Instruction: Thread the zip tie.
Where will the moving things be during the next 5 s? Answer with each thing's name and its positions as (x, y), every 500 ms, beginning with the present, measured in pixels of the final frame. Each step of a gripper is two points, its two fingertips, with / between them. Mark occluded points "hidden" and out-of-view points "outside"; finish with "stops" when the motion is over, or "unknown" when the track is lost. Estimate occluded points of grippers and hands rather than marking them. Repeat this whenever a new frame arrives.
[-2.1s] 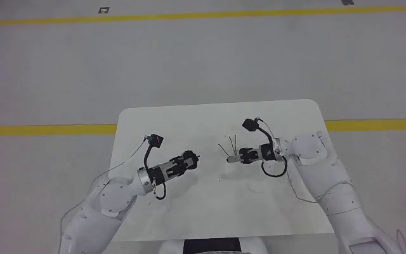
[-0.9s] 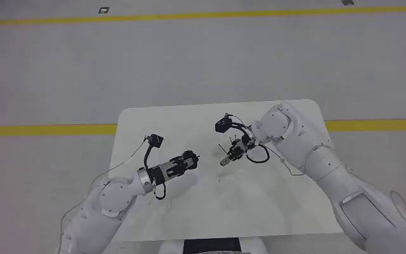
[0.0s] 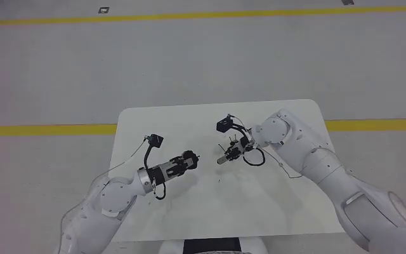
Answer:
black zip tie: (226, 152) (226, 152) (226, 152) (226, 152) (225, 153) (225, 153) (225, 153) (225, 146) (222, 139) (218, 136) (214, 133)
robot's right gripper: (218, 164)/(235, 149) (221, 159)/(230, 152) (225, 154)/(230, 150) (225, 154)/(229, 150) (222, 155)/(227, 151) (223, 155)/(225, 153) (224, 155)/(224, 155) (224, 148)/(224, 148) (220, 141)/(220, 141) (219, 141)/(219, 141) (208, 133)/(208, 133)

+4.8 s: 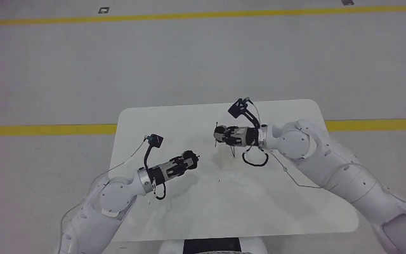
black zip tie: (216, 135) (211, 130) (211, 128) (216, 136) (219, 140) (218, 143) (214, 147) (211, 149) stops
robot's right gripper: (213, 136)/(213, 136) (208, 131)/(208, 131) (208, 129)/(209, 128) (215, 135)/(216, 135) (216, 138)/(216, 138) (215, 144)/(215, 143) (212, 146)/(212, 146) (208, 149)/(208, 148) stops

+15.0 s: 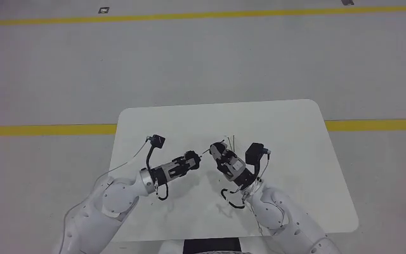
black zip tie: (213, 147) (215, 145) (224, 149) (227, 153) (227, 153) (227, 153) (227, 153) (227, 153) (223, 151) (214, 147) (208, 144)
second black zip tie: (191, 161) (191, 161) (191, 161) (191, 161) (191, 161) (191, 161) (186, 155) (181, 153) stops
robot's left gripper: (200, 156)/(200, 156) (200, 156)/(200, 156) (200, 156)/(200, 156) (200, 156)/(200, 156) (200, 156)/(200, 156) (200, 156)/(200, 156) (193, 149)/(193, 149) (189, 148)/(189, 148) stops
robot's right gripper: (211, 145)/(211, 145) (212, 145)/(212, 144) (219, 151)/(220, 151) (223, 152)/(223, 152) (223, 152)/(223, 152) (223, 152)/(223, 152) (223, 152)/(223, 152) (223, 152)/(223, 152) (223, 152)/(223, 152) (211, 147)/(211, 147) (204, 145)/(205, 144)

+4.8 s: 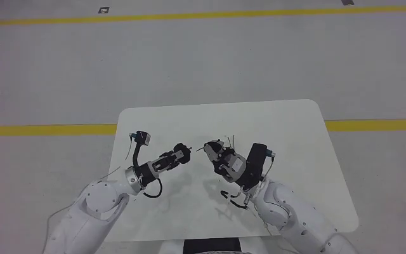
robot's right gripper: (204, 145)/(205, 144) (204, 145)/(205, 144) (209, 136)/(209, 136) (204, 139)/(204, 139) (203, 141)/(203, 141) stops

